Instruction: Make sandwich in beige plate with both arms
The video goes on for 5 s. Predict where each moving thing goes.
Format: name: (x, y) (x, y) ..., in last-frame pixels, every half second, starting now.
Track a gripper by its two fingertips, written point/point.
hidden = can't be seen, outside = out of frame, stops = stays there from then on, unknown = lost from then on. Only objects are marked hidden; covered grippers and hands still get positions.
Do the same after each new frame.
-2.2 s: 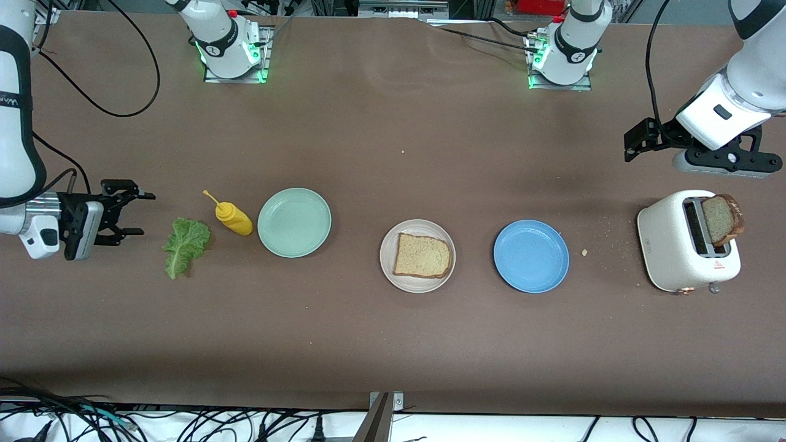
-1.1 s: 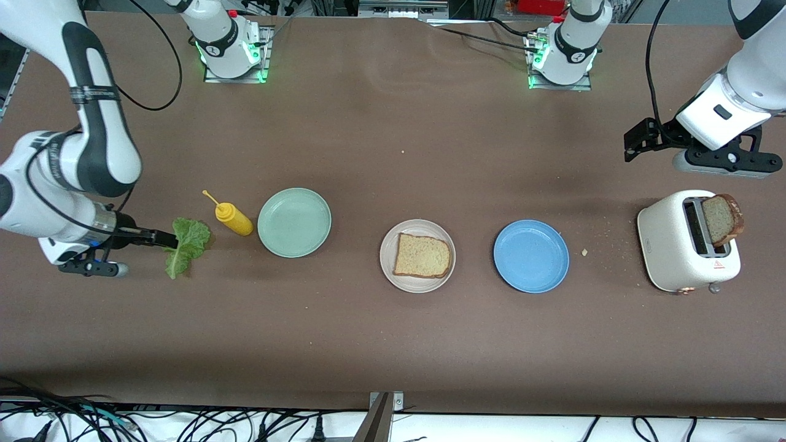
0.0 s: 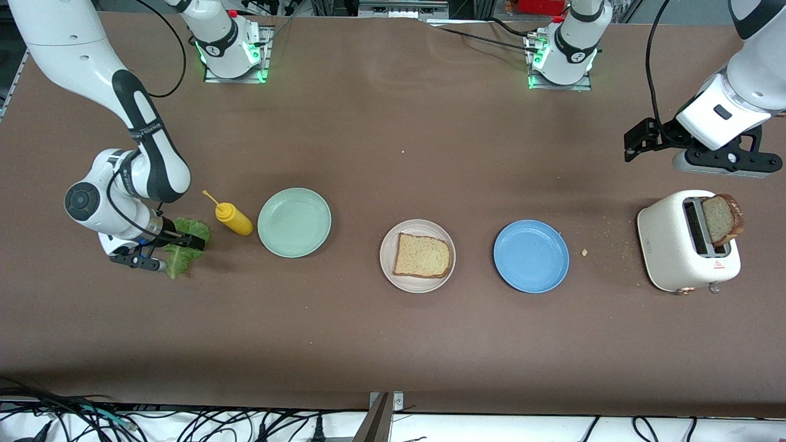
green lettuce leaf: (185, 244) (184, 242) (175, 242) (165, 243) (156, 243) (209, 231) (274, 224) (331, 228) (377, 232) (406, 237) (413, 240)
robot's right gripper: (170, 241)/(199, 247) (179, 243)/(197, 247) (187, 247)/(191, 248) (169, 247)/(172, 247) (164, 245)/(167, 245) (210, 235)/(213, 235) (278, 223)/(281, 222) (346, 234)/(349, 233) (386, 238)/(389, 237) (410, 240)/(413, 240) (417, 239)/(419, 238)

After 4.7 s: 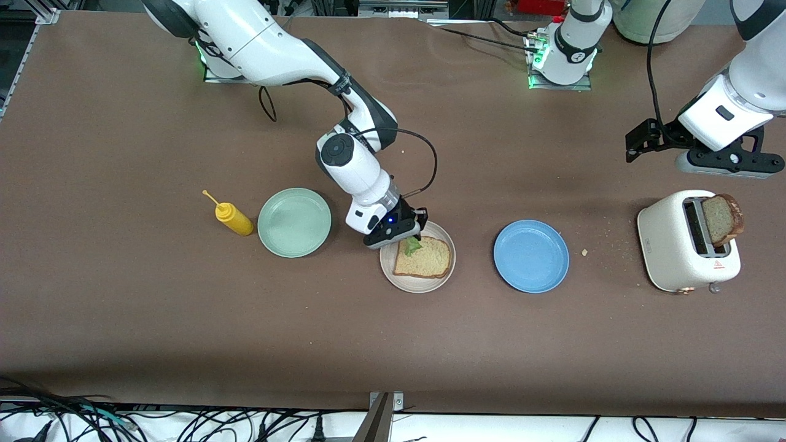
green lettuce leaf: (413, 238) (414, 242) (415, 245) (418, 250) (427, 250) (432, 246) stops
robot's left gripper: (630, 157)/(678, 162) (630, 157)/(678, 162) (630, 157)/(678, 162) (629, 157)/(678, 162) (629, 157)/(678, 162) (629, 157)/(678, 162) (630, 158)/(678, 162) (669, 160)/(718, 165) (708, 170)/(758, 173) (717, 188)/(766, 189) (714, 203)/(759, 205)
robot's right gripper: (415, 240)/(418, 239) (418, 240)/(420, 239) (415, 244)/(419, 243) (408, 249)/(423, 243) (406, 253)/(429, 243) (402, 255)/(433, 241) (392, 261)/(423, 248) (344, 256)/(376, 245) (289, 235)/(325, 224) (221, 232)/(259, 221) (160, 224)/(200, 216)

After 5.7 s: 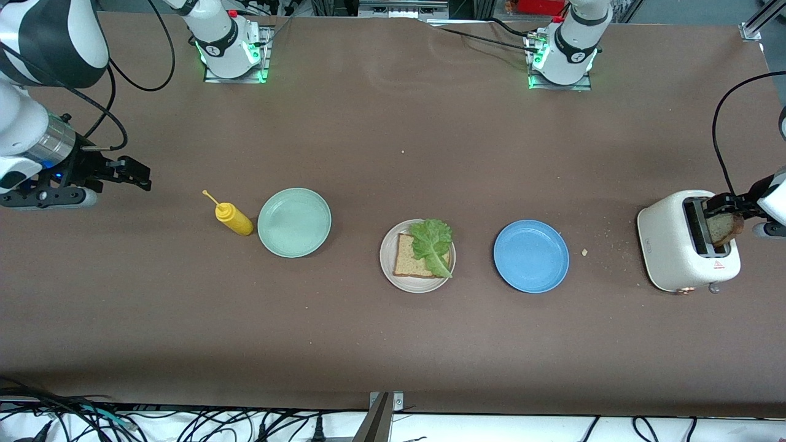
slice of bread: (720, 221) (724, 218) (729, 215) (726, 205) (656, 203) (565, 196) (492, 210) (438, 230) (422, 244) (419, 253) (420, 258)
robot's left gripper: (707, 213)/(741, 215) (719, 215)/(725, 215) (736, 206)/(740, 206) (741, 191)/(745, 192) (672, 187)/(676, 188) (572, 184)/(575, 186) (499, 195)/(502, 197) (447, 223)/(450, 224) (427, 238)/(429, 239) (431, 250)/(433, 251) (430, 250)/(440, 257)
robot's right gripper: (104, 190)/(148, 188) (82, 168)/(129, 170) (64, 155)/(113, 158) (63, 155)/(113, 158) (67, 158)/(116, 160) (74, 159)/(123, 161) stops

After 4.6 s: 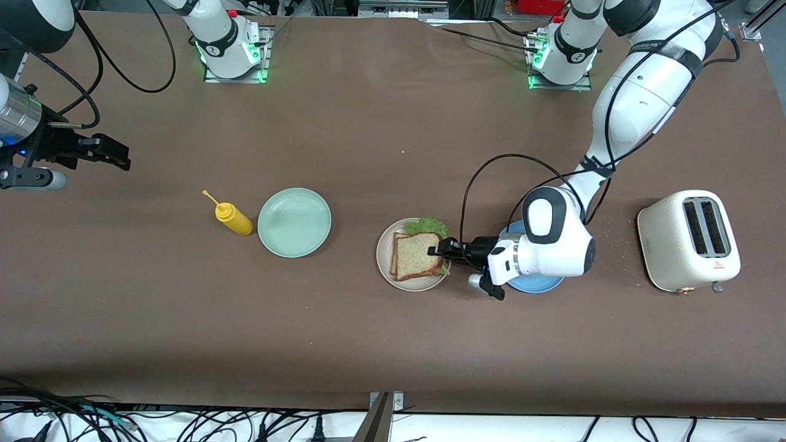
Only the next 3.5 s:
robot's left gripper: (430, 250)/(432, 252) (434, 252)/(448, 262) (455, 254)/(474, 269) (489, 247)/(514, 264) (549, 220)/(585, 237) (625, 188)/(675, 200) (635, 167)/(686, 177) (637, 165)/(688, 175)

